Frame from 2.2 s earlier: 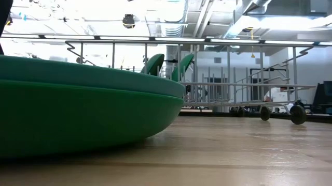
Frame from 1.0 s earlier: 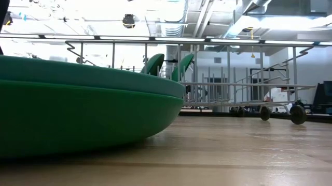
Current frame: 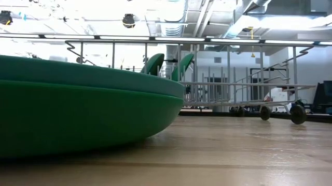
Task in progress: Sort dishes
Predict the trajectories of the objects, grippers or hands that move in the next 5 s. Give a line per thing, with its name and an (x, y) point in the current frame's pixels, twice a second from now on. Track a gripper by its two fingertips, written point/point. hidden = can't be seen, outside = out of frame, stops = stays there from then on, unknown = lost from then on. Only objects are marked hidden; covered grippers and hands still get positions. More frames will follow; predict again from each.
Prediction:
teal plate: hidden hidden hidden hidden (125, 4) (115, 19) (115, 22) (117, 17) (113, 24) (113, 27) (111, 31)
robot's right gripper: outside outside outside outside outside (135, 4)/(135, 4) (132, 9)/(132, 9) (136, 8)/(136, 8) (129, 16)/(129, 16) (129, 23)/(129, 23) (129, 25)/(129, 25)

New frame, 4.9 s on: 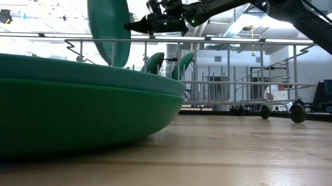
teal plate: (109, 30) (118, 33) (115, 33) (114, 33) (115, 34) (115, 35) (115, 36) (116, 36) (117, 37) (123, 40) (126, 42)
robot's right gripper: (127, 24)/(127, 24) (132, 29)/(132, 29) (128, 27)/(128, 27) (128, 27)/(128, 27) (130, 34)/(130, 34) (129, 38)/(129, 38) (128, 38)/(128, 38) (128, 40)/(128, 41) (128, 40)/(128, 41) (132, 47)/(132, 47) (134, 50)/(133, 50)

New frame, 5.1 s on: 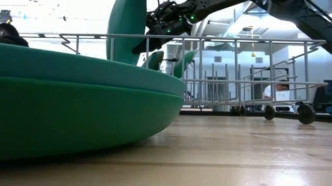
teal plate: (126, 43) (132, 52) (137, 56) stops
teal plate: (78, 82) (78, 82) (78, 83) (78, 83) (78, 83) (78, 83) (78, 83) (78, 83) (78, 83) (78, 81) (80, 88)
robot's left gripper: outside outside outside outside outside outside outside outside/(20, 52) outside/(17, 84) outside/(14, 104) (6, 108)/(8, 108)
robot's right gripper: (134, 50)/(134, 51) (144, 55)/(143, 57) (158, 53)/(156, 55) (186, 47)/(183, 50) (221, 2)/(225, 10) outside outside/(246, 2) outside outside outside outside

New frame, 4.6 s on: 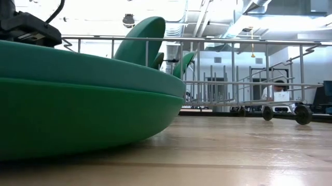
teal plate: (78, 80) (79, 85) (73, 70) (70, 92) (72, 90) (73, 91) (73, 90) (76, 86) (78, 84) stops
green plate: (75, 116) (77, 114) (71, 106) (68, 120) (70, 118) (71, 117) (71, 118) (74, 117) (76, 116) stops
robot's left gripper: outside/(13, 106) (5, 105)/(7, 104) outside outside outside (0, 85)/(2, 85) (5, 86)/(10, 85) (0, 95)/(5, 95) outside/(8, 97) (7, 98)/(19, 94) (15, 101)/(24, 98)

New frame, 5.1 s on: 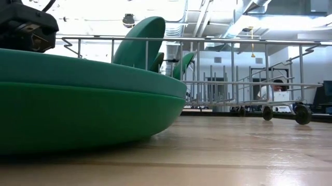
teal plate: (79, 84) (82, 80) (85, 88) (82, 91) (80, 90) (76, 101) (76, 102) (78, 99) (78, 93) (76, 83) (81, 30)
green plate: (77, 116) (81, 113) (84, 118) (81, 118) (79, 114) (76, 115) (77, 115) (80, 115) (84, 116) stops
robot's left gripper: (17, 101)/(24, 99) (23, 99)/(23, 99) (29, 85)/(29, 85) (30, 78)/(30, 78) (23, 79)/(23, 79) (25, 84)/(25, 84) (30, 83)/(30, 83) (33, 76)/(33, 76) (36, 67)/(36, 67) (35, 57)/(35, 57) (38, 27)/(38, 27)
robot's right gripper: outside outside outside outside outside/(223, 8) (147, 57)/(202, 85) (152, 73)/(193, 90) (159, 78)/(195, 91) (167, 80)/(202, 93) (176, 47)/(210, 62) outside

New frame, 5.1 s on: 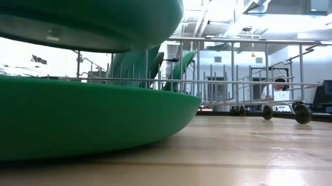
teal plate: (82, 18) (85, 9) (84, 7) (86, 5) (98, 1) hidden hidden hidden hidden hidden hidden
robot's left gripper: (38, 25)/(38, 25) (40, 12)/(40, 12) (39, 8)/(39, 8) (40, 10)/(40, 10) outside outside outside outside outside outside outside
robot's right gripper: outside outside/(195, 0) (163, 1)/(193, 19) (174, 11)/(176, 13) outside outside outside outside outside outside outside

